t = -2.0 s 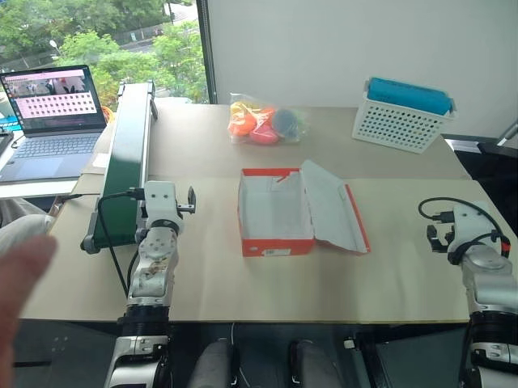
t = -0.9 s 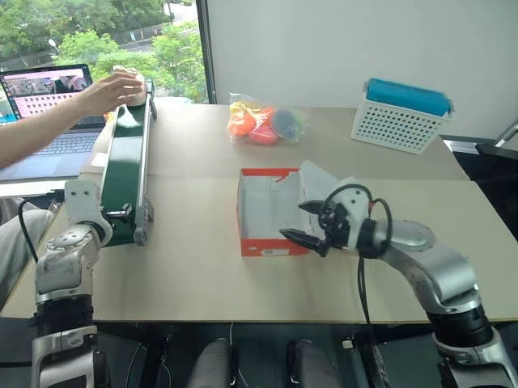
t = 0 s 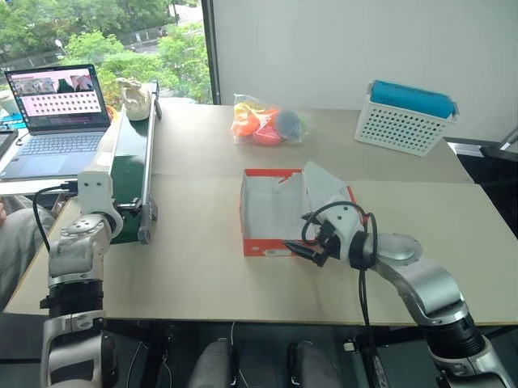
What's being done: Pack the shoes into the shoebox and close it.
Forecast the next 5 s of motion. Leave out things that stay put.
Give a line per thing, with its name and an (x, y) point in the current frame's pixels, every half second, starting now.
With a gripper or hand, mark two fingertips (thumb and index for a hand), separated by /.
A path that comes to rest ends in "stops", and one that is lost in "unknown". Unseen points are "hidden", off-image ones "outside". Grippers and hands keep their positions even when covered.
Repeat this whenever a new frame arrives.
cream baby shoe: (136, 99) (126, 116) (122, 135) (121, 149) (123, 156) (124, 164) (237, 159) (264, 156) (270, 154) (292, 152) (294, 175)
left gripper: (91, 194)/(139, 198) (87, 186)/(136, 188) (84, 182)/(132, 183) (91, 180)/(135, 182) (104, 177)/(141, 179) (116, 174)/(147, 177) (224, 174)/(253, 182) (246, 177)/(275, 190) (245, 182)/(275, 201) (241, 193)/(267, 216) (241, 194)/(267, 218)
right gripper: (283, 242)/(302, 217) (282, 240)/(303, 216) (284, 238)/(304, 215) (285, 235)/(306, 213) (288, 230)/(309, 209) (290, 225)/(312, 205) (263, 169)/(275, 163) (269, 151)/(277, 148) (280, 147)/(288, 144) (304, 143)/(311, 141) (300, 161)/(307, 158)

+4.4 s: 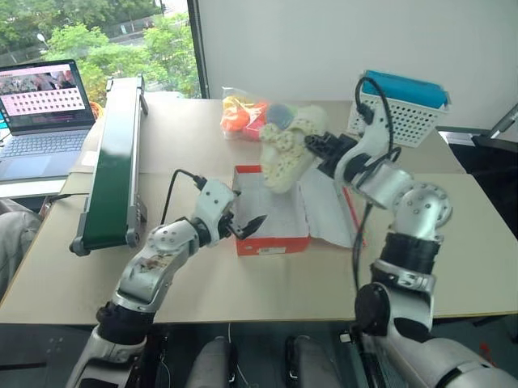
cream baby shoe: (292, 148) (294, 170) (295, 192) (295, 210) stops
cream baby shoe: hidden hidden hidden hidden hidden hidden (124, 78) (124, 92) (121, 110) (118, 131) (115, 151)
red shoebox with hinged lid: (296, 212) (300, 213) (303, 214) (306, 215) stops
left gripper: (240, 192)/(267, 215) (241, 194)/(267, 218) (242, 195)/(267, 220) (240, 193)/(265, 218) (151, 174)/(190, 182) (108, 174)/(154, 177) (101, 178)/(147, 181) (100, 181)/(146, 184) (100, 182)/(147, 186) (98, 176)/(144, 179) (96, 173)/(140, 175)
right gripper: (304, 140)/(312, 137) (301, 158)/(308, 154) (297, 176)/(304, 171) (303, 178)/(313, 172) (297, 208)/(315, 191) (284, 237)/(302, 209) (271, 246)/(288, 216) (267, 243)/(284, 213) (267, 249)/(283, 218) stops
human hand on the right: outside outside outside outside outside outside (121, 78)/(138, 78) (36, 184)/(41, 190) outside outside outside

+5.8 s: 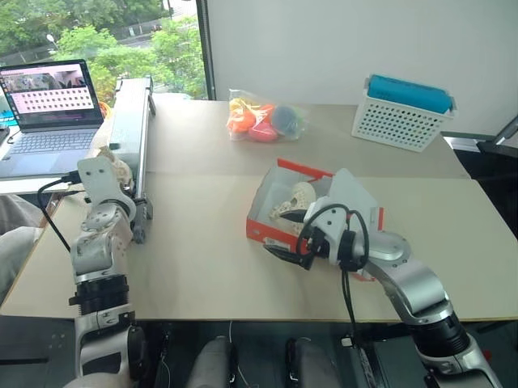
cream baby shoe: (299, 210) (299, 210) (298, 210) (296, 210) (294, 210) (294, 210) (291, 210) (285, 209) (285, 211) (302, 219) (320, 228)
cream baby shoe: (113, 173) (124, 171) (158, 169) (208, 167) (258, 165) (285, 161) (286, 177) (269, 192) (260, 198) (277, 209) (293, 221)
red shoebox with hinged lid: (310, 215) (310, 215) (309, 215) (308, 215) (306, 215) (306, 215) (304, 215) (299, 214) (298, 215) (310, 221) (323, 228)
left gripper: (104, 175)/(132, 179) (109, 172)/(130, 176) (144, 170)/(162, 173) (198, 168)/(213, 171) (251, 166)/(264, 169) (259, 172)/(275, 176) (247, 188)/(262, 197) (232, 203)/(245, 214) (225, 207)/(238, 217) (225, 203)/(238, 213) (225, 201)/(237, 211)
right gripper: (263, 246)/(279, 215) (264, 231)/(283, 204) (268, 207)/(286, 186) (273, 180)/(287, 167) (279, 153)/(288, 148) (300, 146)/(308, 142) (300, 159)/(308, 155) (277, 172)/(283, 167) (264, 180)/(270, 174) (278, 193)/(284, 188) (290, 207)/(294, 201)

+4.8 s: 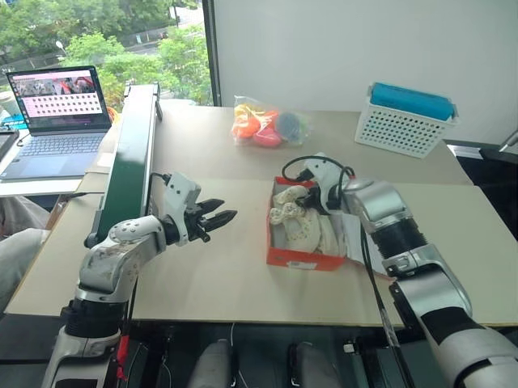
cream baby shoe: (297, 219) (288, 225) (287, 227) (291, 227) (290, 225) (292, 226) (290, 226) (287, 226) (292, 224) stops
left gripper: (225, 201)/(238, 212) (224, 201)/(237, 210) (226, 200)/(239, 210) (229, 200)/(241, 211) (230, 202)/(242, 213) (231, 202)/(243, 213) (230, 202)/(242, 213) (230, 203)/(242, 213) (242, 212)/(253, 226) (254, 217)/(262, 234) (256, 218)/(263, 234)
right gripper: (295, 202)/(301, 197) (283, 214)/(283, 206) (277, 212)/(279, 205) (276, 204)/(282, 200) (305, 186)/(310, 181) (270, 193)/(278, 189) (275, 212)/(277, 205) (277, 234)/(272, 224) (274, 174)/(281, 171) (338, 294)/(347, 291) (375, 314)/(380, 310)

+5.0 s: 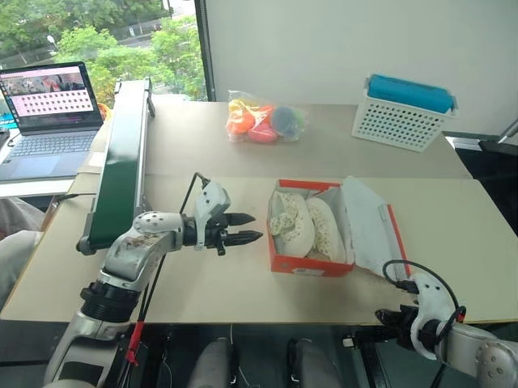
cream baby shoe: (325, 230) (326, 227) (324, 223) (322, 221) (323, 221) (326, 221) (326, 220) (327, 213) (325, 213) (318, 209) (323, 209)
red shoebox with hinged lid: (330, 229) (335, 224) (339, 212) (338, 207) (331, 219) (333, 219) (332, 218) (329, 210) (326, 209) (329, 198) (313, 208)
left gripper: (256, 218)/(263, 234) (256, 217)/(264, 232) (256, 215)/(264, 231) (256, 212)/(264, 227) (253, 211)/(262, 226) (249, 213)/(259, 227) (249, 213)/(258, 228) (246, 210)/(256, 225) (246, 206)/(256, 220) (247, 205)/(257, 218) (250, 203)/(259, 217)
right gripper: (375, 314)/(380, 310) (383, 281)/(388, 278) (411, 221)/(417, 217) (393, 164)/(400, 160) (367, 192)/(374, 189) (407, 232)/(413, 227) (376, 256)/(383, 251) (376, 242)/(383, 238) (381, 226)/(388, 221) (376, 212)/(383, 207) (322, 166)/(329, 163)
human hand on the left: outside outside outside outside outside outside outside (92, 261)/(0, 242) (164, 217)/(14, 201) (136, 171)/(0, 158) outside

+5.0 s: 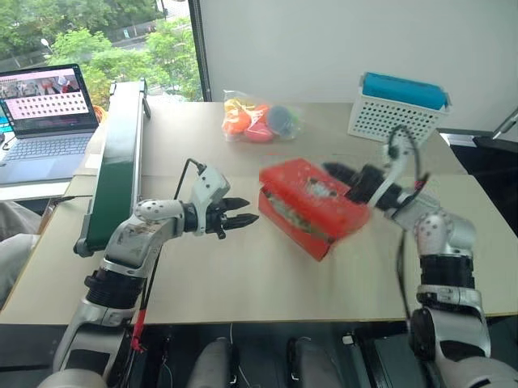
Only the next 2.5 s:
left gripper: (250, 203)/(259, 217) (249, 203)/(259, 217) (248, 205)/(258, 219) (248, 205)/(259, 218) (228, 188)/(242, 196) (189, 189)/(207, 189)
right gripper: (322, 166)/(329, 163) (308, 196)/(314, 192) (302, 203)/(308, 198) (303, 189)/(308, 184) (380, 205)/(391, 191) (422, 207)/(444, 191)

